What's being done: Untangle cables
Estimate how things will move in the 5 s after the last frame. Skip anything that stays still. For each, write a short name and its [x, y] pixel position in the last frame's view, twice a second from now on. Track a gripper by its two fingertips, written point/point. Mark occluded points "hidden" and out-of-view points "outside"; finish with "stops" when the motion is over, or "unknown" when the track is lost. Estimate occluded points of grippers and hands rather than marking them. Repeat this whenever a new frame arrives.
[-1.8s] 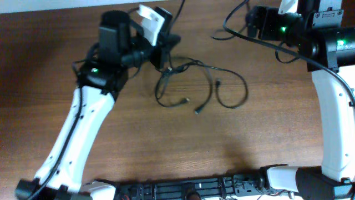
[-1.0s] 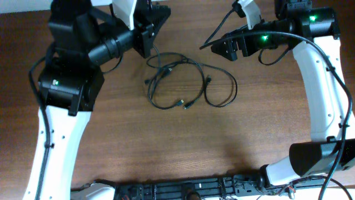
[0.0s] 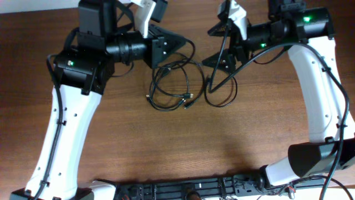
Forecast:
black cable 1: [170, 77] [173, 78] [197, 61] [278, 54] [339, 93] [341, 85] [341, 81] [341, 75] stops
black cable 2: [177, 82] [177, 82] [186, 80] [218, 69] [250, 64] [250, 64] [250, 65] [250, 67] stops
black cable 3: [206, 81] [206, 81] [211, 79] [229, 72] [237, 76] [236, 77] [236, 77] [234, 79] stops
left gripper: [186, 39]/[185, 42] [194, 42]/[194, 45] [193, 47]/[192, 50] [188, 52]/[187, 55] [187, 57]/[187, 60] [185, 66]/[185, 69] [184, 71]/[183, 74] [183, 74]/[183, 76] stops
right gripper: [202, 62]/[208, 33] [193, 56]/[196, 47] [202, 34]/[204, 32] outside outside outside outside outside [201, 74]/[202, 47] [217, 61]/[227, 49] [236, 44]/[257, 52]

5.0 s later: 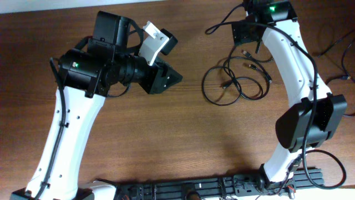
black cable 2: [250, 68] [250, 68] [249, 69] [249, 71] [249, 71] [250, 72] [219, 57] [202, 36] [195, 31] [200, 38] [195, 33]
black cable 3: [233, 79] [233, 79] [232, 80] [230, 81] [230, 81] [229, 79] [202, 62] [191, 39] [189, 34] [193, 39] [190, 36]
left gripper: [183, 76]/[182, 79] [183, 76]/[182, 79] [183, 76]/[182, 79] [183, 76]/[182, 79] [183, 76]/[182, 79] [183, 76]/[182, 79] [183, 76]/[182, 79] [178, 81]/[177, 84] [179, 77]/[178, 79] [179, 51]/[178, 54] [185, 43]/[180, 58]
right gripper: [236, 44]/[257, 52] [233, 61]/[254, 67] [229, 75]/[250, 79] [224, 85]/[244, 88] [225, 84]/[244, 85] [230, 89]/[235, 91] [202, 58]/[204, 56] [194, 36]/[194, 33] [192, 20]/[192, 17] [189, 23]/[189, 20] [186, 17]/[186, 14]

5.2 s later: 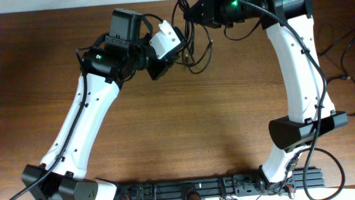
black cable 2: [194, 37] [187, 38] [179, 38] [177, 38] [181, 37] [181, 34] [140, 48] [142, 55] [149, 54] [152, 50] [155, 48]
black cable 3: [189, 38] [182, 40] [176, 41] [172, 42] [170, 43] [184, 48] [157, 80] [148, 94] stops
left gripper: [184, 44]/[180, 57] [174, 35]/[171, 43] [164, 25]/[163, 30] [158, 20]/[158, 24] [156, 23]/[156, 26] [133, 22]/[135, 26] [108, 20]/[111, 24] [122, 9]/[125, 13] [134, 1]/[137, 4] [137, 0]/[140, 1] [139, 0]/[143, 1]
right gripper: [184, 17]/[184, 14] [195, 22]/[195, 19] [205, 27]/[206, 24] [210, 31]/[210, 27] [208, 33]/[207, 28] [223, 29]/[223, 25] [239, 24]/[242, 16] [200, 44]/[206, 28] [169, 57]/[172, 38] [158, 56]/[160, 34] [161, 43]/[162, 30]

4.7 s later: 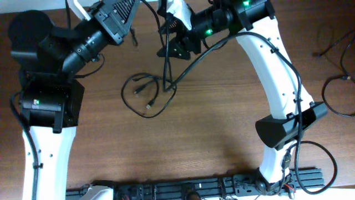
black cable 2: [154, 48] [156, 48] [173, 40] [189, 32] [197, 29] [205, 25] [208, 20] [208, 15] [214, 3] [278, 38] [320, 60]
black cable 3: [149, 95] [149, 95] [157, 89] [169, 83] [180, 80] [191, 77] [187, 73] [174, 69] [133, 58] [129, 61] [136, 60]
left gripper: [137, 0]/[140, 0] [141, 0]/[144, 1] [146, 12]/[148, 14] [156, 29]/[158, 37] [169, 44]/[171, 59] [182, 60]/[185, 81] [175, 63]/[177, 81] [155, 57]/[156, 66] [114, 50]/[114, 53] [116, 50]/[116, 54] [127, 49]/[127, 52]
right gripper: [157, 54]/[159, 31] [163, 38]/[164, 29] [191, 12]/[191, 11] outside outside outside outside outside outside outside outside

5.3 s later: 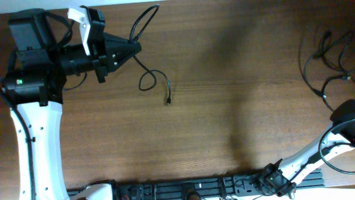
black cable 3: [150, 57] [155, 65] [160, 74] [165, 82] [169, 106] [171, 119] [171, 119] [171, 119] [171, 110] [169, 88] [203, 62]
left gripper: [140, 46]/[140, 49] [150, 48]/[150, 51] [160, 50]/[160, 53] [170, 52]/[170, 55] [169, 54]/[168, 57] [149, 56]/[148, 59] [135, 57]/[134, 61] [134, 60]/[134, 63] stops
right gripper: outside outside outside [202, 32]/[206, 10] [193, 58]/[206, 38] [194, 77]/[205, 64] [197, 95]/[203, 82] [196, 116]/[202, 103] [194, 110]/[201, 98] [186, 83]/[189, 77] [222, 49]/[223, 46]

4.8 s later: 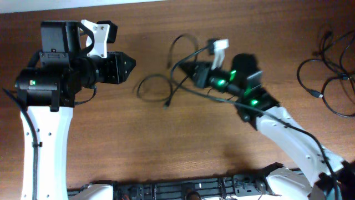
black cable 3: [168, 75] [255, 43] [322, 59] [331, 70] stops
left gripper: [135, 61]/[135, 64] [135, 61]/[135, 64] [135, 61]/[135, 64] [137, 62]/[137, 65] [133, 70]/[135, 74] [117, 89]/[126, 95] [102, 109]/[116, 116] [92, 123]/[131, 134] [90, 121]/[129, 133] [80, 115]/[123, 127] [80, 109]/[122, 117]
right gripper: [181, 67]/[182, 64] [283, 22]/[284, 18] outside outside outside outside [258, 79]/[298, 72] [267, 110]/[309, 103] [262, 124]/[302, 117] stops

